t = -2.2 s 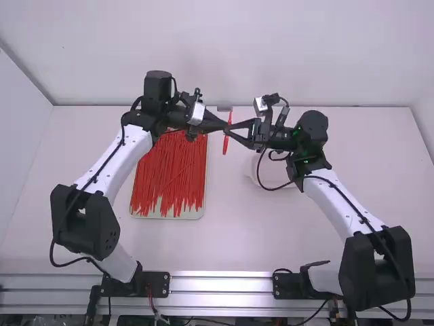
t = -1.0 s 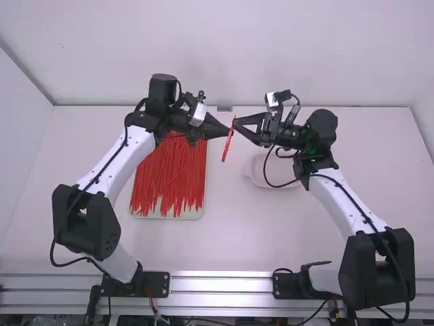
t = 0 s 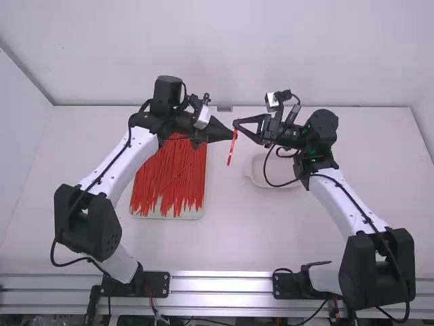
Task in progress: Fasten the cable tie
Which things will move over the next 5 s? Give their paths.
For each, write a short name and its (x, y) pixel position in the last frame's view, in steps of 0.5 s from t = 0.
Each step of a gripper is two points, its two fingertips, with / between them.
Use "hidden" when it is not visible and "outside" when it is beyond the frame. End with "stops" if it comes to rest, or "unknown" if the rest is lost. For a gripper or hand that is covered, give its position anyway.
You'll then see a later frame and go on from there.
red cable tie: (232, 145) (232, 149) (232, 152) (233, 152) (235, 152) (236, 153) (232, 134) (228, 115) (234, 117) stops
robot's left gripper: (237, 137)/(237, 137) (236, 142)/(236, 142) (235, 144)/(235, 144) (234, 150)/(234, 150) (235, 158)/(235, 158) (232, 171)/(232, 171) (234, 156)/(234, 156) (227, 137)/(227, 137) (232, 142)/(232, 142) (235, 144)/(235, 144) (237, 137)/(235, 148)
robot's right gripper: (234, 124)/(234, 124) (233, 127)/(233, 127) (232, 129)/(232, 129) (234, 131)/(234, 131) (239, 126)/(239, 126) (243, 125)/(243, 125) (247, 119)/(247, 121) (245, 122)/(244, 126) (233, 129)/(232, 132) stops

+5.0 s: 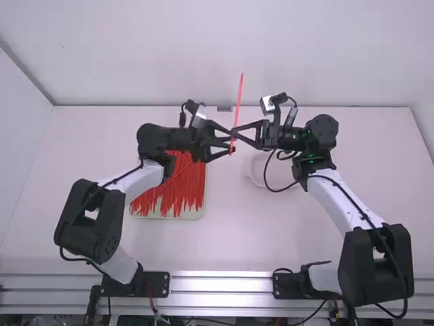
red cable tie: (237, 116) (260, 117) (275, 118) (280, 123) (285, 127) (288, 136) (281, 150) (272, 162) (277, 166) stops
robot's left gripper: (237, 137)/(235, 148) (236, 127)/(241, 138) (209, 108)/(217, 114) (207, 108)/(216, 113) (204, 124)/(215, 125) (202, 134)/(214, 136) (204, 146)/(215, 148) (205, 145)/(215, 147) (193, 143)/(205, 144) (184, 137)/(198, 143) (174, 137)/(187, 144)
robot's right gripper: (232, 132)/(232, 132) (248, 128)/(248, 128) (273, 121)/(273, 121) (270, 115)/(270, 115) (278, 135)/(278, 135) (280, 151)/(280, 151) (274, 161)/(274, 161) (264, 161)/(281, 167) (265, 166)/(288, 175) (279, 159)/(301, 165) (298, 163)/(316, 164)

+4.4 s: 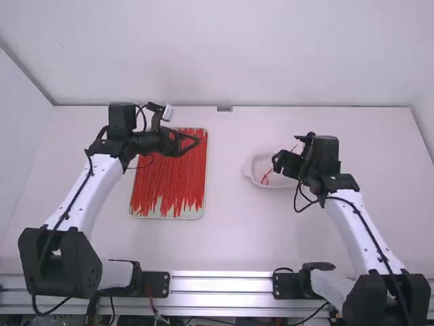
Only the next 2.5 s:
robot's left gripper: (186, 136)/(199, 141) (176, 137)/(189, 144) (162, 158)/(171, 161) (149, 182)/(149, 182) (146, 195)/(146, 195) (142, 188)/(142, 188)
robot's right gripper: (272, 158)/(295, 164) (296, 162)/(315, 164) (301, 186)/(310, 186) (304, 195)/(304, 195) (308, 188)/(308, 188) (311, 186)/(311, 186)

